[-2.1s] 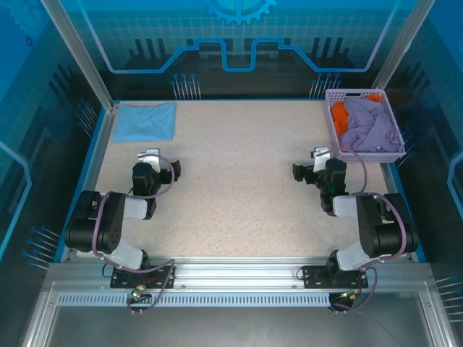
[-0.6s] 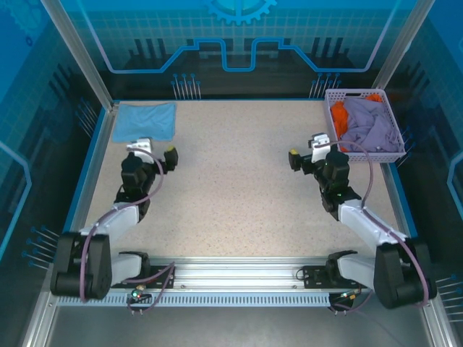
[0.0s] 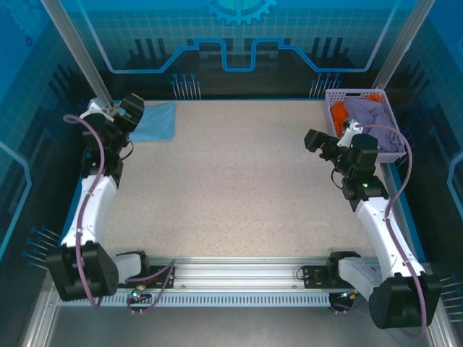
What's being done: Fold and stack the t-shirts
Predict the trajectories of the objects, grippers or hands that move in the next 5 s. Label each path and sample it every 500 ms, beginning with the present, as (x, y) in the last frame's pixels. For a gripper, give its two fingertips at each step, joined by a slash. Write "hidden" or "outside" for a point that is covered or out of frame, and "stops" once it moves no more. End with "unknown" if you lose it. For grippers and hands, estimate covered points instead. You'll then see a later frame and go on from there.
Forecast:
purple t-shirt: (369, 127) (369, 127) (369, 127) (369, 127) (369, 127) (369, 127) (369, 127) (369, 127) (359, 119) (316, 105) (284, 122)
robot's left gripper: (127, 118)/(138, 99) (175, 137)/(195, 124) (185, 152)/(208, 143) (186, 152)/(208, 143) (185, 149)/(208, 140) (185, 149)/(208, 140) (186, 149)/(208, 140) (187, 149)/(209, 140) (188, 149)/(210, 139) (190, 147)/(211, 138) (188, 143)/(209, 134)
robot's right gripper: (311, 131)/(333, 139) (339, 107)/(357, 122) (356, 121)/(373, 131) (366, 125)/(366, 125) (372, 70)/(372, 70) (354, 112)/(373, 129) (350, 119)/(364, 131) (353, 133)/(358, 138) (359, 95)/(359, 95) (331, 20)/(331, 20) (290, 71)/(294, 71)

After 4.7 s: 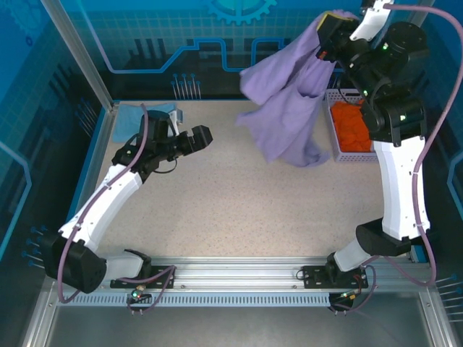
purple t-shirt: (292, 99) (278, 138) (267, 169) stops
robot's left gripper: (189, 145)/(210, 136) (192, 147)/(213, 138) (232, 169)/(253, 159) (244, 174)/(262, 164) (246, 170)/(262, 160) (251, 166)/(254, 164) (253, 147)/(253, 147) (245, 131)/(245, 131) (248, 121)/(249, 121) stops
robot's right gripper: (324, 17)/(324, 17) (285, 115)/(300, 121) (302, 162)/(320, 174) (298, 178)/(314, 190) (297, 178)/(312, 191) (300, 179)/(313, 192) (290, 190)/(300, 198) (285, 198)/(297, 207) (283, 195)/(291, 201) (279, 189)/(288, 194) (284, 195)/(284, 195)

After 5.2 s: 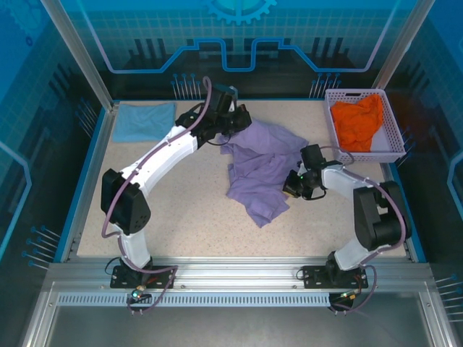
purple t-shirt: (264, 166) (262, 164) (262, 163) (260, 159) (243, 149) (204, 143) (197, 161) (234, 176) stops
robot's left gripper: (248, 120)/(248, 120) (241, 107)/(241, 107) (243, 108)/(243, 108) (243, 109)/(244, 108) (197, 66)/(197, 66) (92, 34)/(92, 34) (154, 17)/(156, 16) (185, 96)/(206, 83) (171, 177)/(192, 165) (178, 181)/(196, 175) (173, 182)/(187, 178)
robot's right gripper: (285, 191)/(285, 191) (283, 184)/(293, 189) (277, 193)/(288, 198) (283, 191)/(283, 191) (296, 149)/(296, 149) (312, 137)/(312, 137) (314, 131)/(314, 131) (321, 163)/(337, 175) (288, 177)/(302, 182) (282, 186)/(294, 191) (280, 184)/(293, 189)

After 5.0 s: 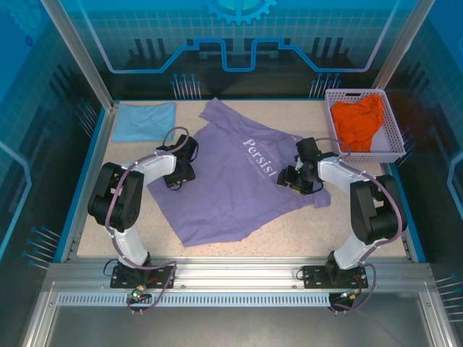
purple t-shirt: (234, 176) (234, 176) (234, 176) (234, 176) (233, 177) (232, 177) (231, 178) (232, 178) (242, 176) (246, 175) (248, 175)
robot's left gripper: (173, 182)/(186, 178) (178, 182)/(185, 180) (176, 180)/(183, 178) (179, 177)/(187, 175) (182, 178)/(183, 178) (160, 165)/(160, 164) (125, 159)/(135, 148) (192, 173)/(204, 168) (228, 146)/(240, 143) (233, 143)/(248, 140) (201, 159)/(216, 153)
robot's right gripper: (280, 184)/(293, 189) (281, 184)/(293, 190) (286, 186)/(296, 192) (285, 186)/(296, 192) (286, 186)/(296, 192) (288, 184)/(297, 192) (290, 183)/(299, 192) (281, 180)/(291, 186) (276, 199)/(287, 206) (279, 189)/(292, 197) (258, 150)/(265, 151)

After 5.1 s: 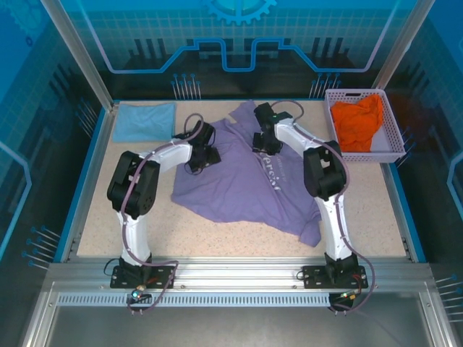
robot's left gripper: (200, 166)/(215, 160) (189, 173)/(203, 167) (187, 173)/(202, 166) (184, 175)/(200, 167) stops
robot's right gripper: (257, 151)/(265, 153) (278, 144)/(287, 146) (289, 130)/(301, 135) (264, 134)/(278, 133) (267, 137)/(275, 135) (273, 134)/(273, 134) (286, 123)/(286, 123) (300, 107)/(313, 105) (289, 129)/(294, 130) (299, 141)/(305, 141) (311, 131)/(322, 131)

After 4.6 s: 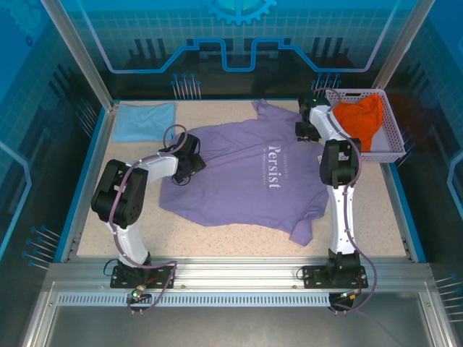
purple t-shirt: (250, 171) (250, 171) (250, 171) (250, 171) (250, 170) (250, 168) (250, 166) (250, 163) (250, 160) stops
robot's left gripper: (183, 176)/(197, 166) (183, 176)/(198, 165) (180, 183)/(197, 173) (167, 219)/(184, 209) (174, 224)/(187, 216) (179, 218)/(179, 218) (184, 178)/(189, 175) (178, 179)/(187, 173) (182, 195)/(189, 189) (180, 193)/(186, 188) (182, 192)/(182, 192)
robot's right gripper: (303, 141)/(311, 141) (309, 125)/(321, 126) (296, 163)/(313, 169) (296, 219)/(312, 227) (292, 233)/(306, 240) (296, 234)/(296, 234) (295, 203)/(295, 203) (294, 190)/(294, 191) stops

